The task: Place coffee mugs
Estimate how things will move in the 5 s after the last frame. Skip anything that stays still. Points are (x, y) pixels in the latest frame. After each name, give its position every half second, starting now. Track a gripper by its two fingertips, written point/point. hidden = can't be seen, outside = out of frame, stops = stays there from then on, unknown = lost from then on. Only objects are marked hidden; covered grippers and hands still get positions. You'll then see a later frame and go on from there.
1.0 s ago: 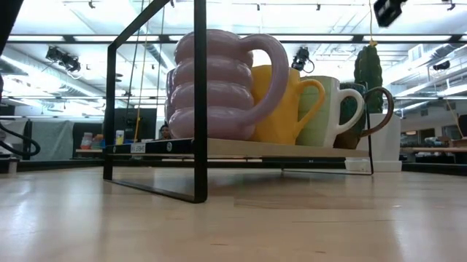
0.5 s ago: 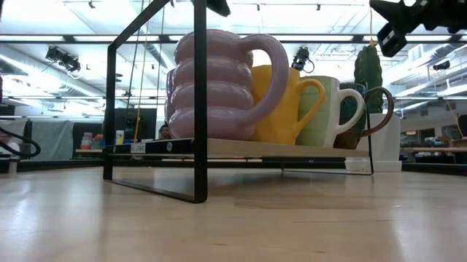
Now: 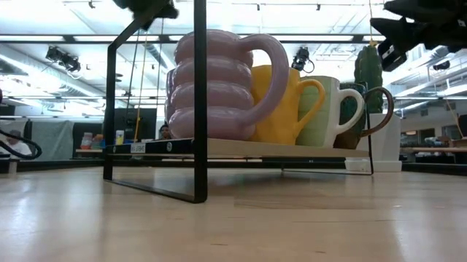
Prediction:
robot's left gripper: (182, 15)/(182, 15) (152, 25)/(152, 25) (135, 35)/(135, 35) (129, 53)/(129, 53) (129, 60)/(129, 60) stops
robot's right gripper: outside/(373, 10) (387, 19)/(375, 32) (390, 22)/(377, 35) stops

